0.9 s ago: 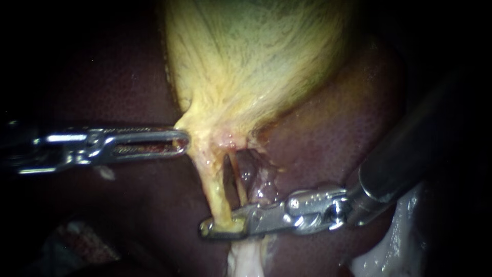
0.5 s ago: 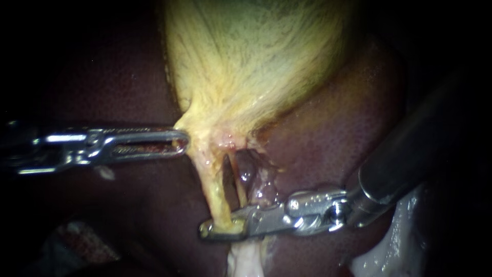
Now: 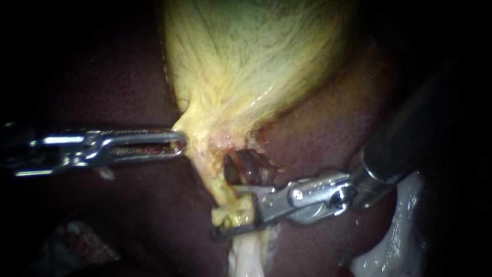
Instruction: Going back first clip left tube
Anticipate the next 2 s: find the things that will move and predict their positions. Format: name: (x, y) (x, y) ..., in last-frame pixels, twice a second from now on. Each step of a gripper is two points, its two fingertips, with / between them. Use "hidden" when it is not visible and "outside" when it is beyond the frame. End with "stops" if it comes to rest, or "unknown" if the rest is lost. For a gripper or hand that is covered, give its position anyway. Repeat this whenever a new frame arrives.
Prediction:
left gripper: (185, 140)/(185, 147) (185, 141)/(185, 148) (192, 140)/(192, 146) (199, 138)/(199, 145) (206, 137)/(206, 143)
right gripper: (222, 189)/(214, 234) (230, 185)/(228, 233) (253, 175)/(252, 225) (277, 164)/(276, 216) (301, 154)/(301, 208)

